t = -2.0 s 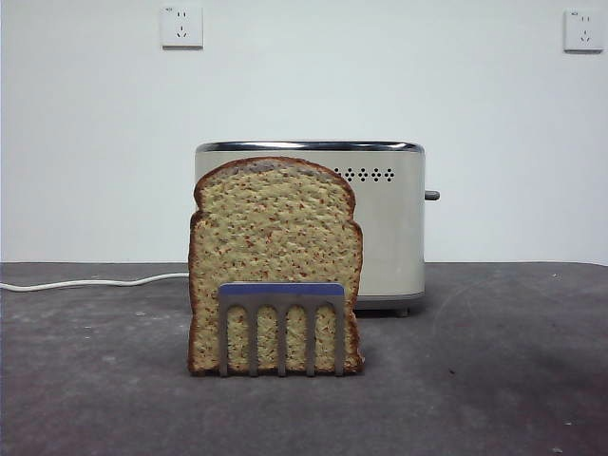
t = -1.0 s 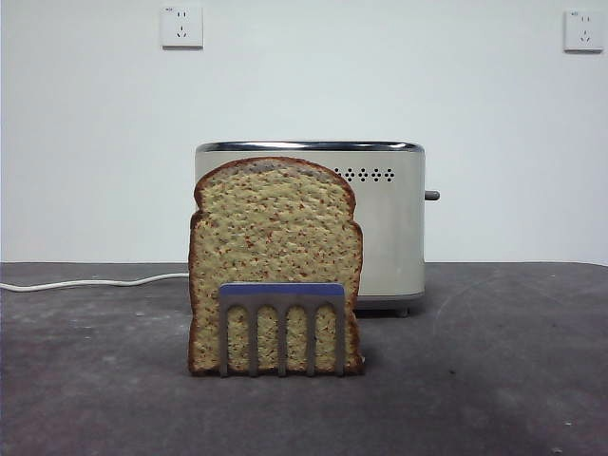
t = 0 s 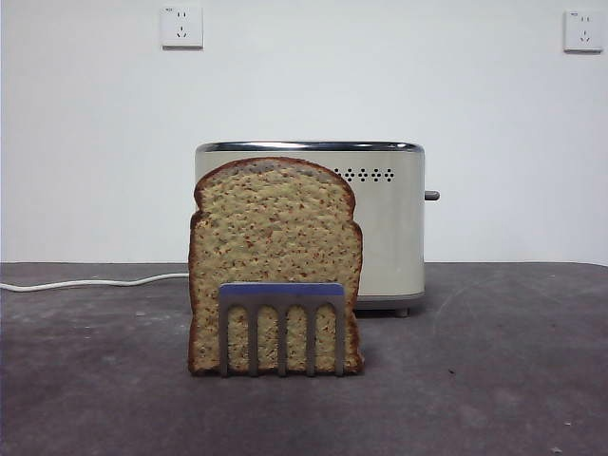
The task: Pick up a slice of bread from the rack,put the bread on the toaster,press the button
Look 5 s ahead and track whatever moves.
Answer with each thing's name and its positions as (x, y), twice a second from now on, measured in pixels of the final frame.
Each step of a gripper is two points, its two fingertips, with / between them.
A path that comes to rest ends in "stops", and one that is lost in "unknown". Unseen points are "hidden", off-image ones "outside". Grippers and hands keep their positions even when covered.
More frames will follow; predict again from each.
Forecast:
slice of bread: (275, 267) (275, 267) (275, 267) (275, 267) (275, 267) (277, 256) (282, 185) (291, 40) (299, 66) (298, 105) (302, 112)
left gripper: outside outside outside (235, 89)/(245, 56) (270, 154)/(278, 149) (280, 179)/(283, 175) (282, 147)/(284, 143) outside (297, 32)/(299, 30) (297, 63)/(299, 61) (308, 82)/(306, 75)

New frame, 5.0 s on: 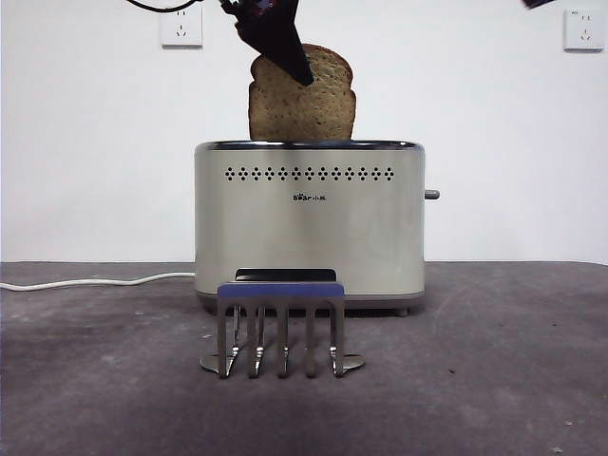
slice of bread: (302, 110) (297, 163) (297, 163) (297, 165) (297, 185) (297, 198) (297, 199) (297, 167) (297, 160) stops
gray toaster lever: (432, 195) (432, 199) (432, 199) (432, 200) (432, 219) (432, 235) (432, 236) (432, 202) (432, 195) stops
left gripper: (308, 83)/(306, 76) (318, 66)/(299, 59) outside outside outside outside outside outside outside outside outside
right gripper: (528, 7)/(525, 3) (487, 33)/(485, 29) (447, 119)/(445, 115) (430, 170)/(428, 166) (426, 210)/(425, 206) (425, 227)/(424, 222) (425, 227)/(424, 223) (460, 79)/(458, 76) outside outside outside

